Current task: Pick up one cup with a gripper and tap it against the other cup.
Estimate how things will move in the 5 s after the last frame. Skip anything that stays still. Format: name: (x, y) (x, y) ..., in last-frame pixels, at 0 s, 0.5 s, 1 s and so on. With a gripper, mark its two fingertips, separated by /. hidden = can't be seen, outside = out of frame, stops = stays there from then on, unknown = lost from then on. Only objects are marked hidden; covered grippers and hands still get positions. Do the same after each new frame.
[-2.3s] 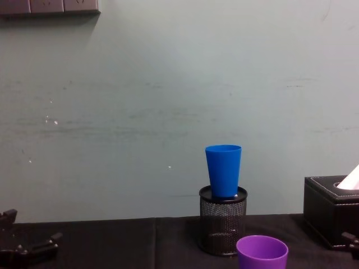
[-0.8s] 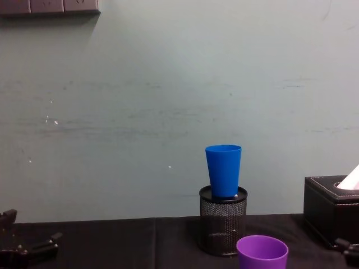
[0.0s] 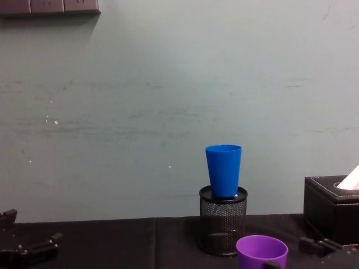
purple plastic cup: (262, 263) (262, 263) (262, 263) (262, 263) (257, 242) (252, 207) (252, 199) stops
robot's right gripper: outside/(304, 248) outside/(277, 251) outside/(271, 248) (239, 268)/(270, 248) (236, 246)/(261, 231) (231, 186)/(256, 175) (231, 187)/(256, 176) stops

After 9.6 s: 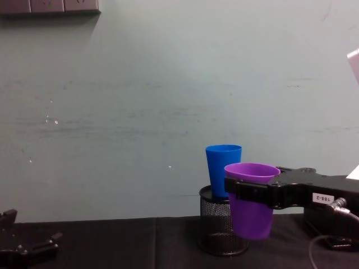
robot's right gripper: (231, 189)/(256, 178) (231, 189)/(256, 178) (231, 189)/(256, 177) (231, 189)/(256, 178) (231, 189)/(256, 178) (231, 189)/(256, 177) (231, 189)/(256, 177) (231, 189)/(256, 178) (231, 189)/(256, 178) (231, 193)/(256, 182) (239, 191)/(266, 182)

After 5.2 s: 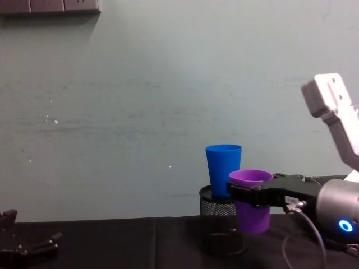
purple plastic cup: (252, 201) (243, 189) (243, 182) stops
robot's right gripper: (233, 191)/(260, 182) (225, 179)/(251, 172) (224, 170)/(250, 164) stops

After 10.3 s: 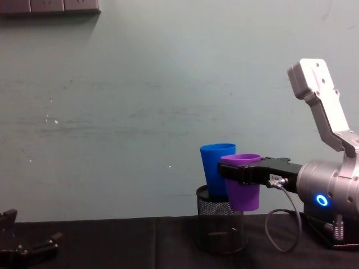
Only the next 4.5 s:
purple plastic cup: (242, 182) (242, 182) (242, 182) (248, 198) (256, 242) (255, 263) (253, 267) stops
robot's right gripper: (224, 171)/(250, 165) (224, 171)/(250, 165) (224, 171)/(250, 165) (227, 187)/(256, 177) (237, 242)/(269, 227) (230, 266)/(262, 252) (229, 245)/(274, 228) (306, 211)/(355, 197) (321, 228)/outside (322, 227)/outside

